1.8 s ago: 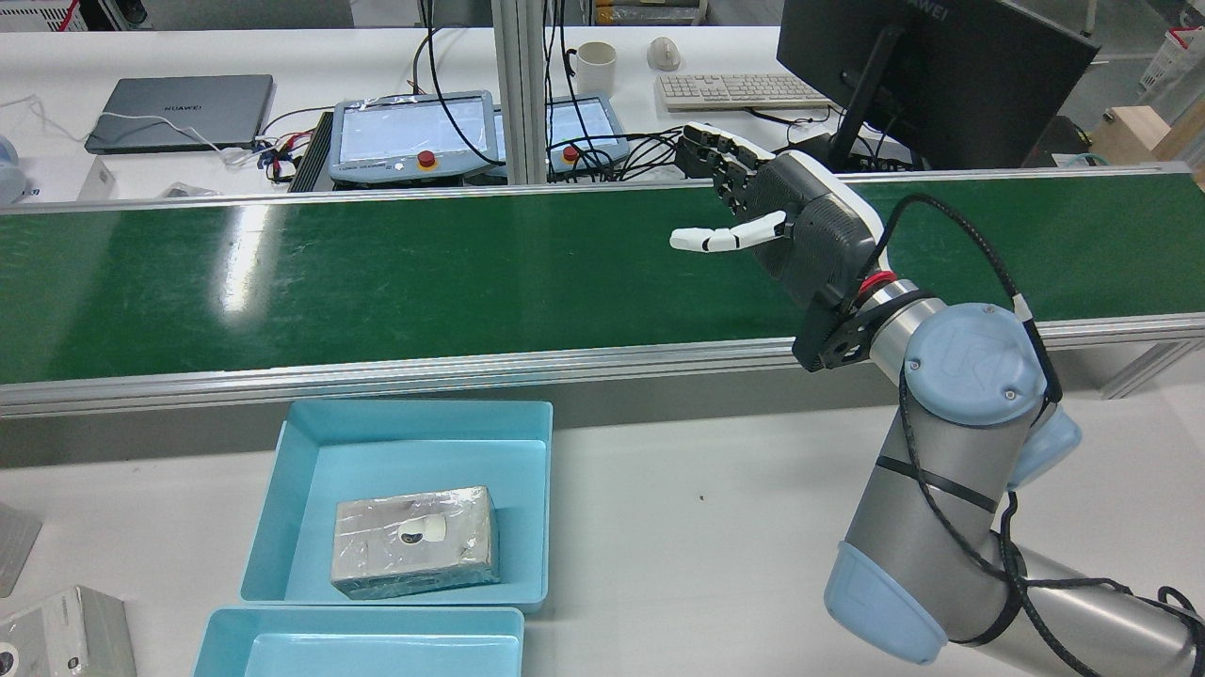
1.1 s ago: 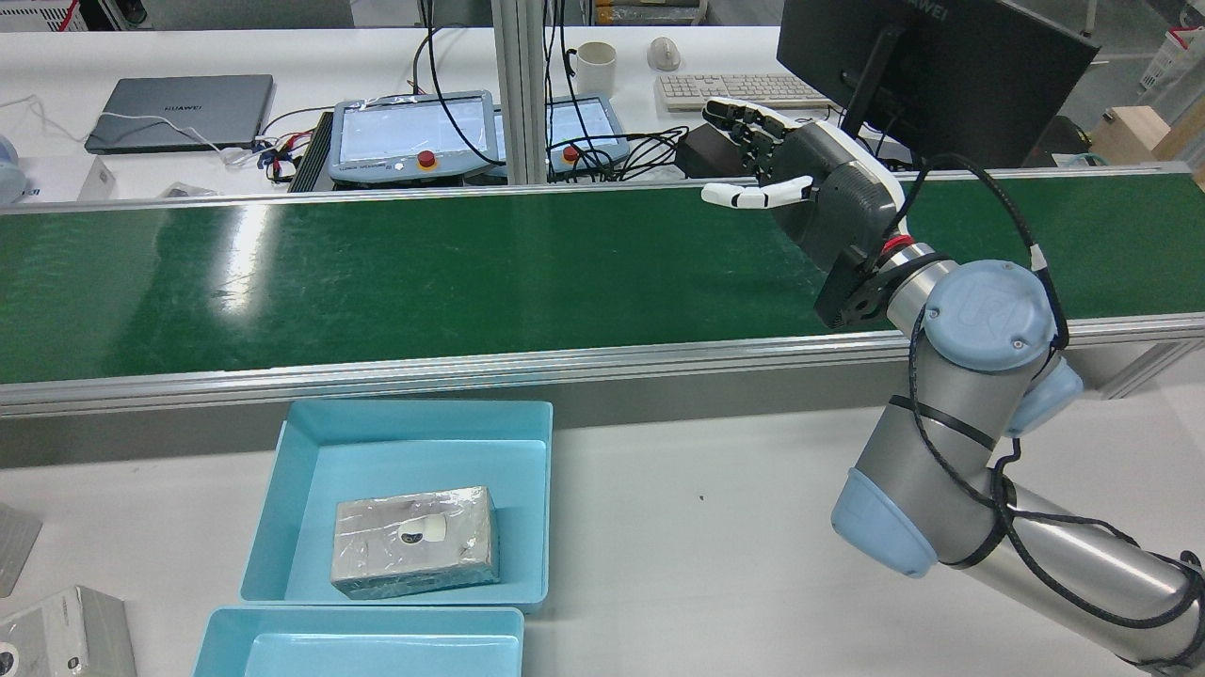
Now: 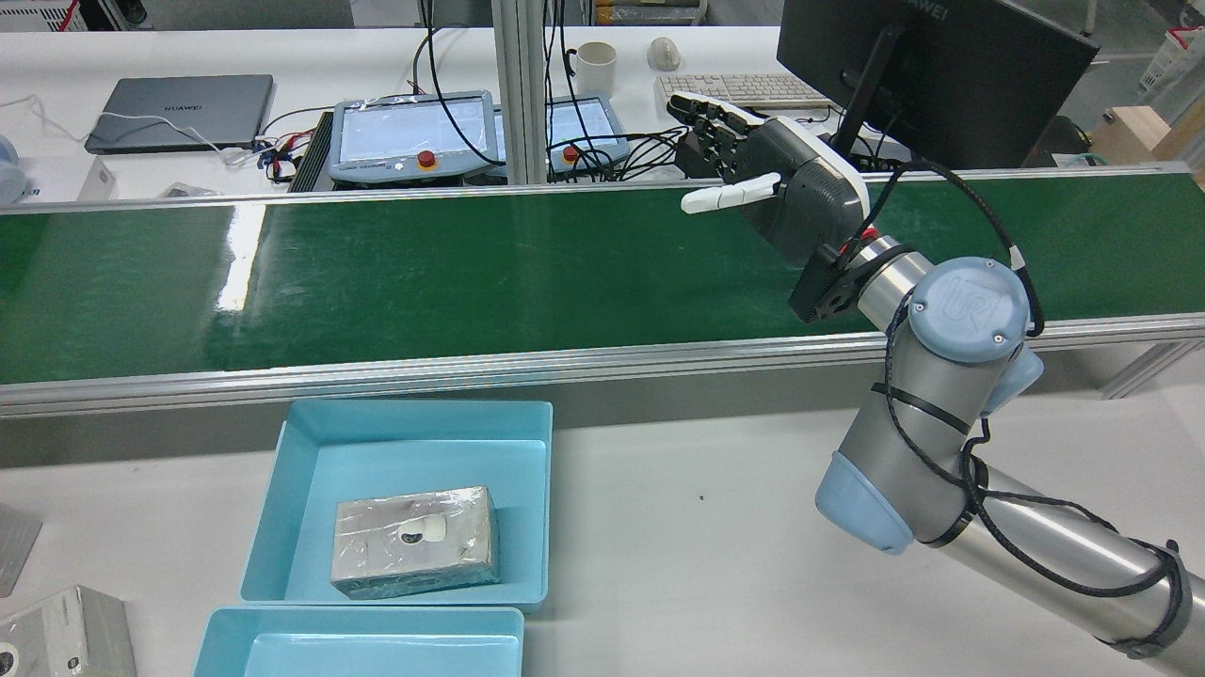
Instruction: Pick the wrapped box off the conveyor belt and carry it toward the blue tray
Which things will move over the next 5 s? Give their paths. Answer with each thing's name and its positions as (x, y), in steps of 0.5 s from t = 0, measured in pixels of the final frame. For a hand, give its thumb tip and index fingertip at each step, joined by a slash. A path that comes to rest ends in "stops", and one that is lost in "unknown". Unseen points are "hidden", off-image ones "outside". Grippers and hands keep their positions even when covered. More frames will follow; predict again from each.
wrapped white box: hidden hidden (0, 244) (10, 243) (32, 242) (67, 240) (101, 239) (134, 238) (169, 236) (205, 233) (242, 233)

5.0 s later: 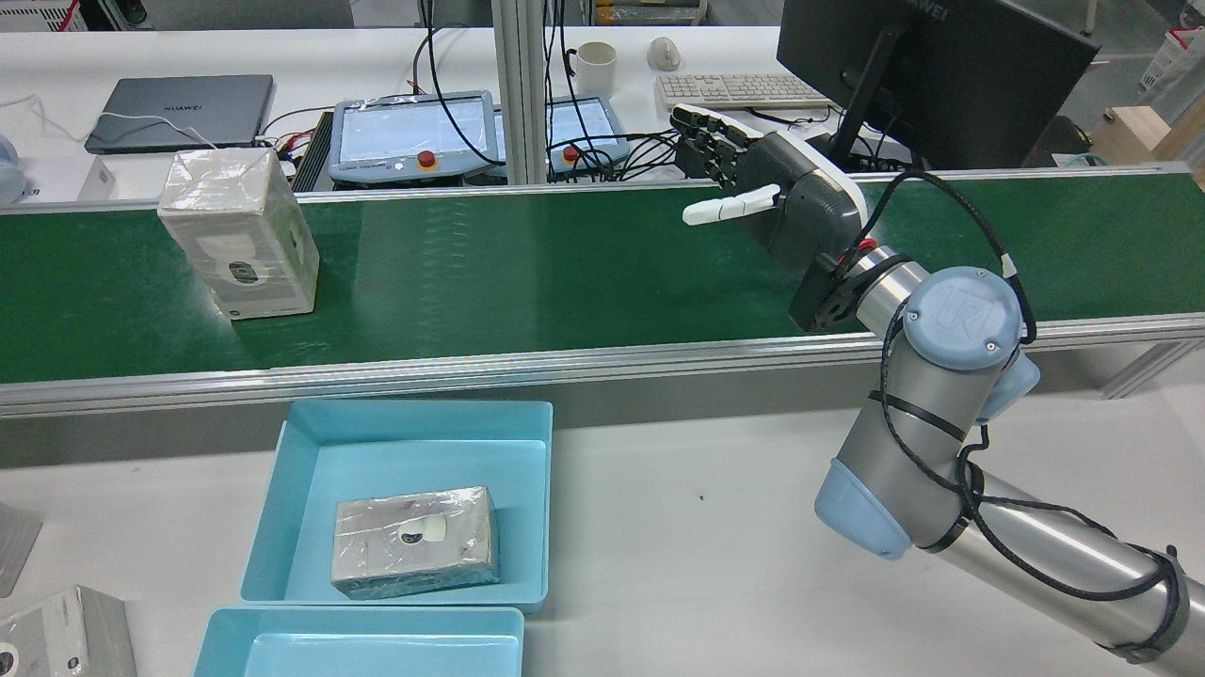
wrapped white box: (245, 233) (280, 231) (316, 230) (352, 228) (390, 226) (424, 226) (462, 224) (496, 222) (534, 220) (571, 219) (605, 217)
five-fingered robot hand: (683, 214)/(672, 113) (672, 220)/(653, 122) (664, 225)/(650, 127) (669, 226)/(658, 131) (667, 230)/(656, 137) (661, 235)/(652, 141) (657, 242)/(648, 146) stops

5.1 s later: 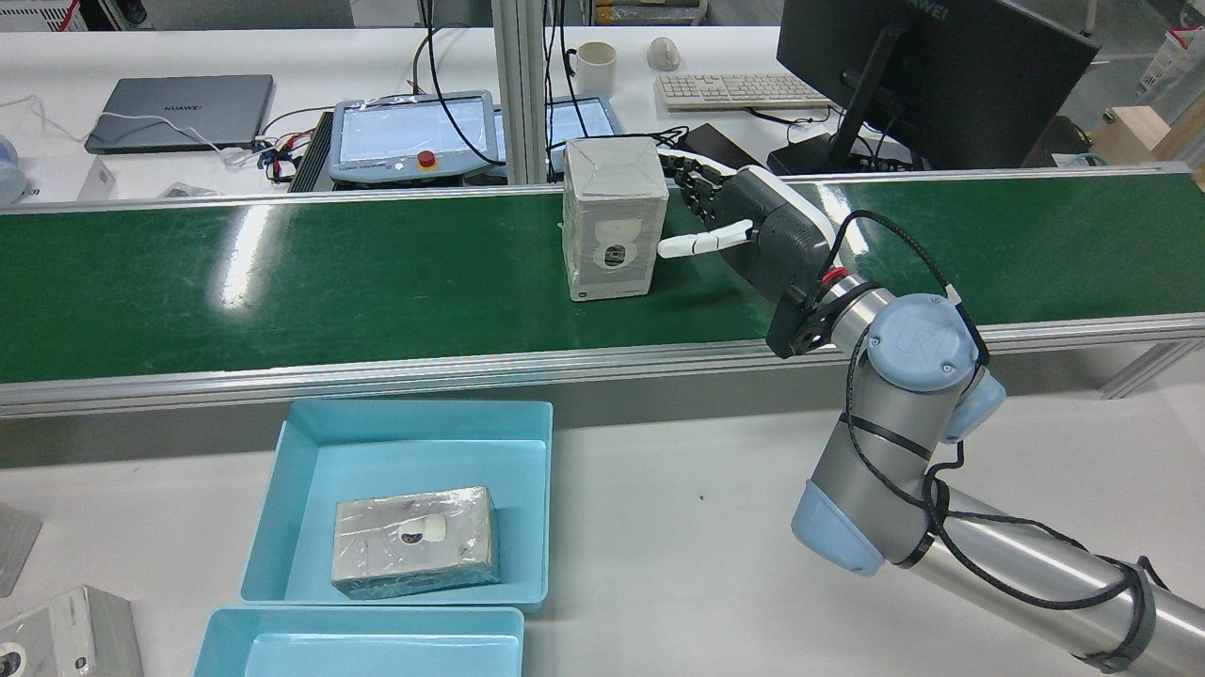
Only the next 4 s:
wrapped white box: (614, 216) (646, 215) (670, 215) (643, 216) (538, 218) (407, 293) (331, 349) (297, 391) (267, 427)
five-fingered robot hand: (659, 248)/(648, 154) (656, 250)/(648, 156) (654, 249)/(648, 158) (634, 260)/(622, 161) (544, 265)/(519, 155) (422, 343)/(387, 227) (344, 372)/(304, 258) (298, 365)/(260, 258) (260, 359)/(222, 258)

